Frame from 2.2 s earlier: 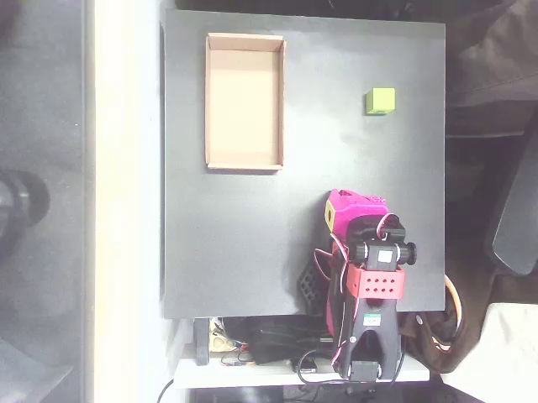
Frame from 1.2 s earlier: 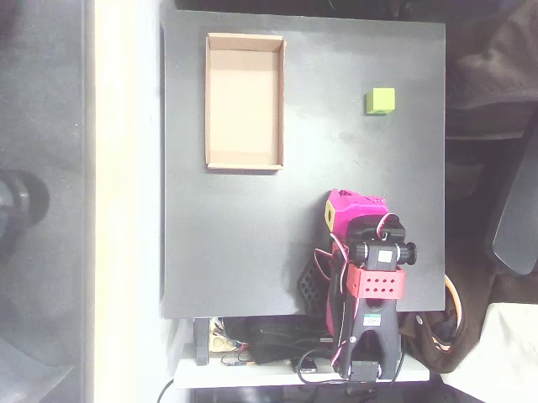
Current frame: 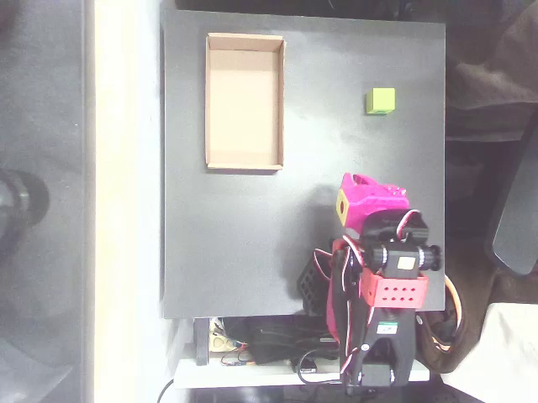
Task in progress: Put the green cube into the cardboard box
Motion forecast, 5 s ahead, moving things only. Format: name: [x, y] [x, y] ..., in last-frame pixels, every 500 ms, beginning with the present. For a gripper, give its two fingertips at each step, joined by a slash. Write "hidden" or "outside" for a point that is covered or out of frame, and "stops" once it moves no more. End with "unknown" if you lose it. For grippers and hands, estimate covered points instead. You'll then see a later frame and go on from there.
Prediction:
gripper: [350, 176]/[350, 176] [377, 127]/[377, 127] [419, 83]/[419, 83] [445, 78]/[453, 82] [425, 72]/[463, 89] [396, 71]/[435, 84] [365, 85]/[403, 94] [361, 103]/[397, 112] [358, 97]/[394, 106] [356, 101]/[391, 109] [356, 103]/[390, 111]

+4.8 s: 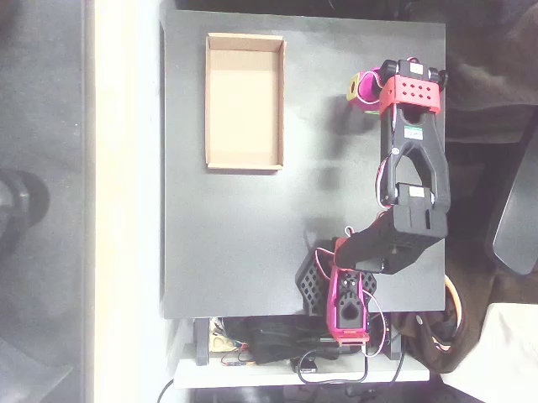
green cube: [379, 101] [372, 101] [379, 98] hidden [368, 39] [269, 49] [239, 65] hidden hidden hidden [240, 96]
gripper: [356, 103]/[390, 111] [357, 103]/[376, 108] [368, 96]/[385, 101] [407, 43]/[428, 49] [344, 30]/[369, 29] [250, 46]/[275, 36] [225, 72]/[244, 63] [229, 101]/[245, 92] [231, 105]/[247, 97] [233, 109]/[248, 101] [232, 109]/[261, 95]

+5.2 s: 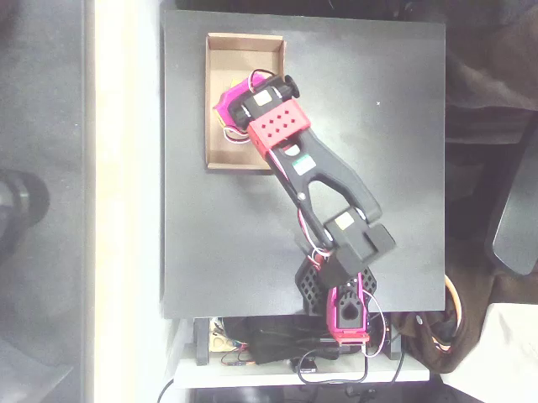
gripper: [231, 106]/[260, 91] [224, 67]/[261, 49] [298, 30]/[347, 17] [400, 29]/[424, 30] [385, 97]/[386, 97] [353, 138]/[354, 138] [342, 159]/[342, 159] [339, 167]/[339, 167] [335, 194]/[335, 194] stops

